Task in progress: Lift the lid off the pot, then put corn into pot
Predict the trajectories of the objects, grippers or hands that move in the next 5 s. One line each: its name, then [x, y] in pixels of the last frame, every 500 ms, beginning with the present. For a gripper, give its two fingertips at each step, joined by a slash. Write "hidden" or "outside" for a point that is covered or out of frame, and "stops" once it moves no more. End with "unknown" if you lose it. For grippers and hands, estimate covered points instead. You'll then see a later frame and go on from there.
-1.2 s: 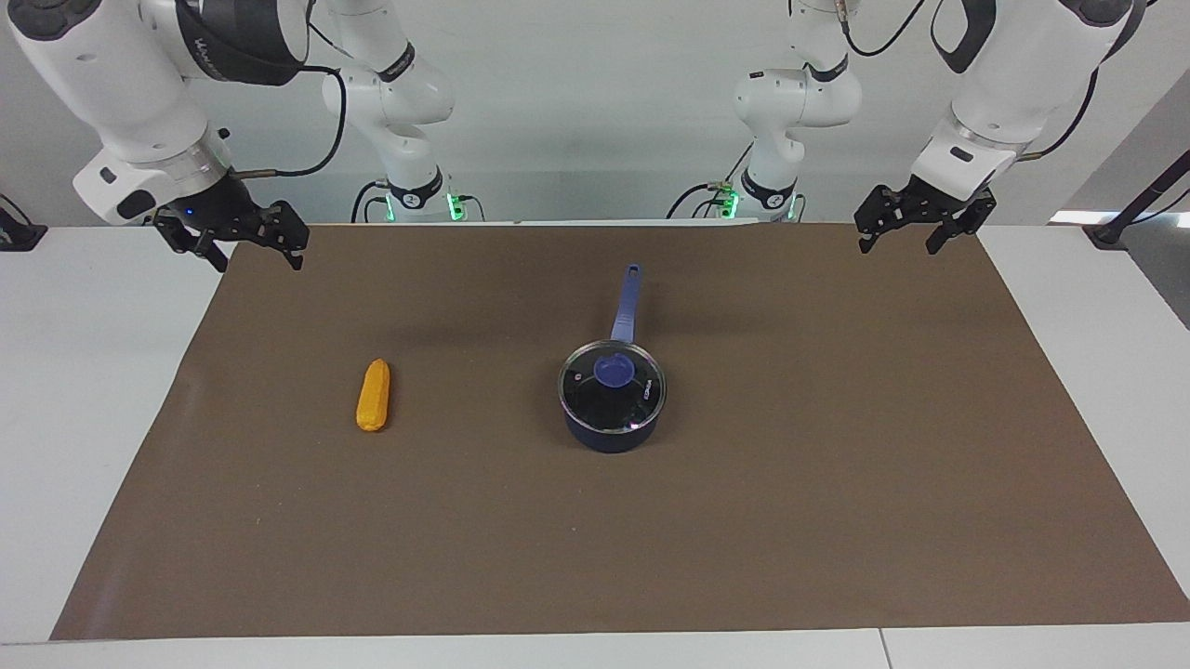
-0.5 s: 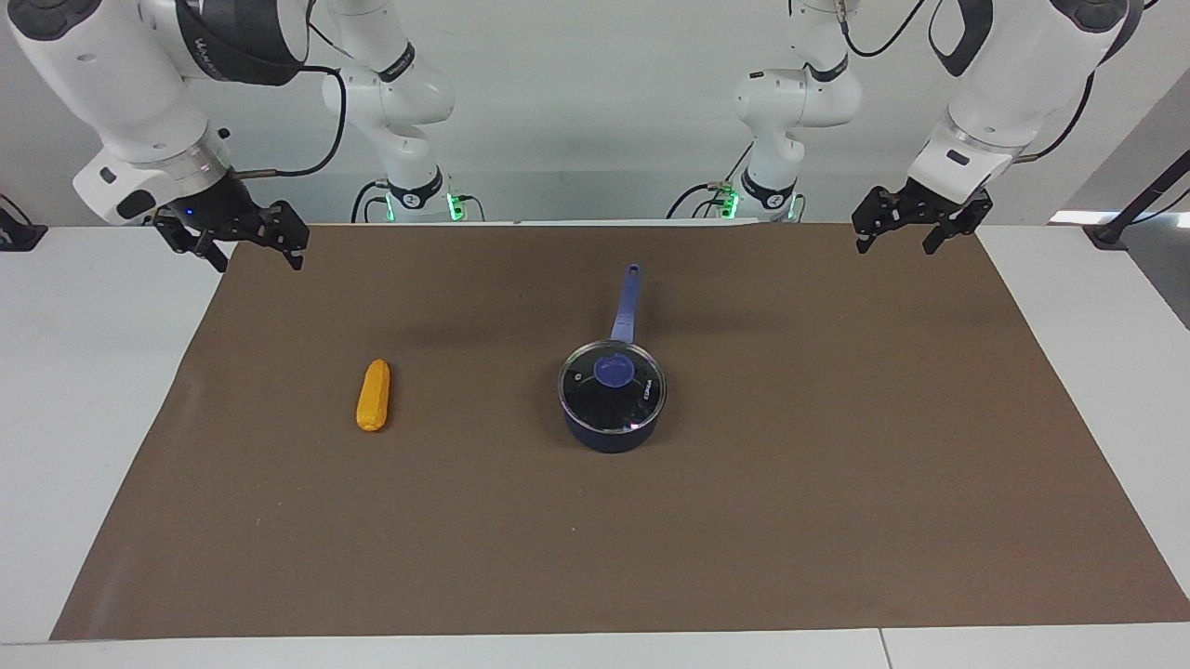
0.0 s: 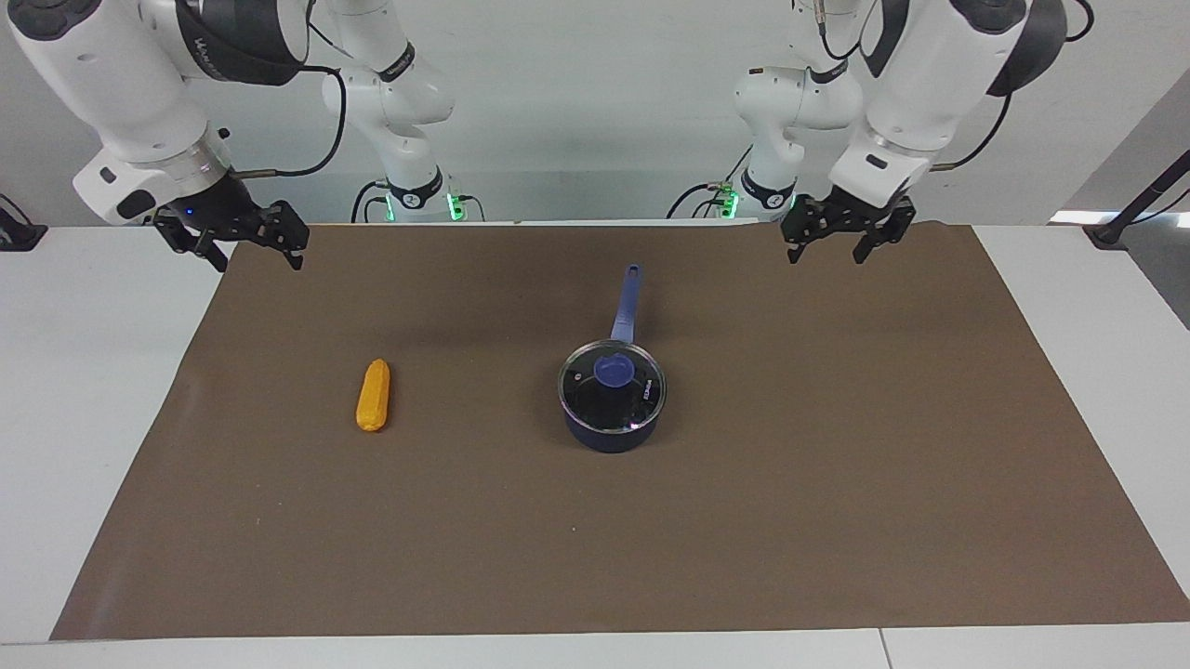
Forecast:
yellow corn cob: [374, 396] [374, 396] [374, 396] [374, 396] [374, 396] [372, 394] [364, 383] [369, 368] [398, 361] [459, 358] [560, 370]
glass lid with blue knob: [612, 385] [612, 385] [612, 385] [612, 385] [612, 385] [612, 385] [612, 385] [612, 385] [612, 383] [651, 360] [767, 348]
robot's left gripper: [796, 257]/[857, 257] [653, 315]/[711, 312] [598, 358]/[653, 354] [593, 368]/[648, 364] [589, 368]/[643, 364] [583, 368]/[637, 365] [584, 370]/[637, 366] [593, 375]/[632, 371] [594, 375]/[631, 372] [611, 343]/[651, 340] [757, 322]/[799, 321]
robot's right gripper: [226, 266]/[295, 264] [226, 266]/[295, 265] [261, 311]/[329, 304] [334, 379]/[390, 376] [349, 398]/[400, 397] [364, 402]/[394, 402] [348, 381]/[374, 378] [360, 365]/[388, 360] [377, 364]/[405, 359] [432, 362]/[461, 355] [556, 365]/[583, 359]

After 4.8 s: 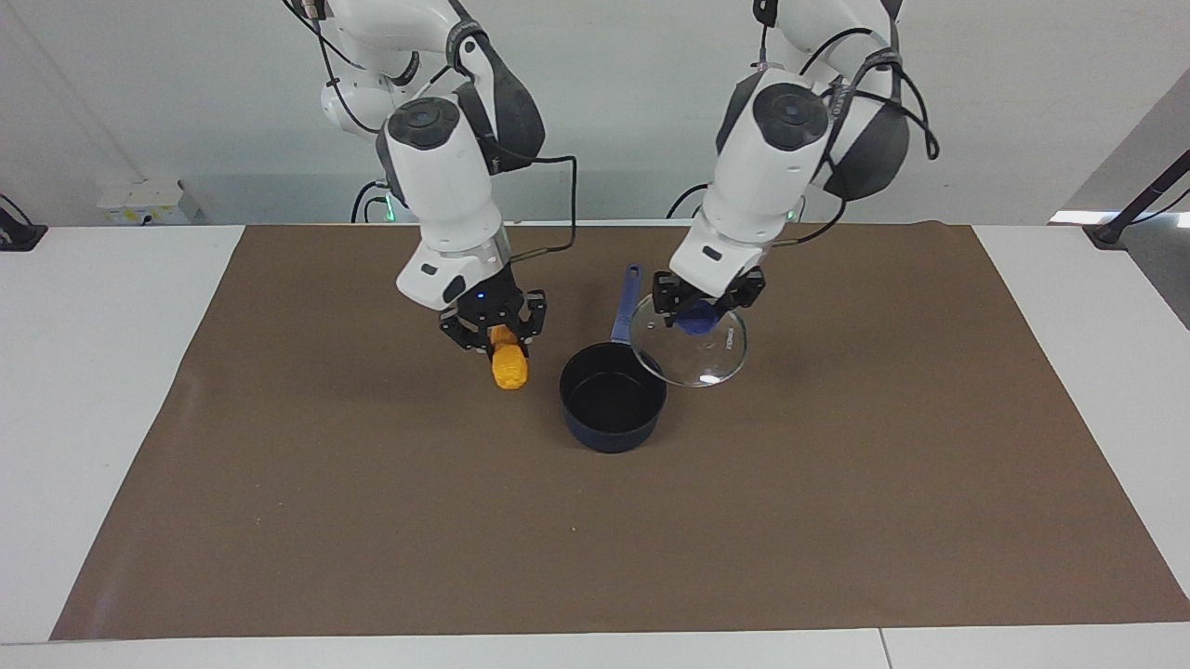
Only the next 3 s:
yellow corn cob: [506, 357] [629, 387] [634, 394] [622, 401] stops
glass lid with blue knob: [690, 338] [865, 361] [916, 394] [896, 399] [886, 403] stops
robot's left gripper: [674, 321]/[715, 318] [857, 345]/[898, 346] [908, 379]/[944, 379] [885, 387]/[919, 388] [884, 387]/[935, 390] [917, 326]/[976, 330] [920, 246]/[981, 248]
robot's right gripper: [496, 360]/[524, 355] [616, 388]/[641, 382] [620, 395]/[645, 391] [595, 389]/[636, 384] [468, 343]/[532, 343] [307, 255]/[376, 255] [284, 252]/[351, 254]

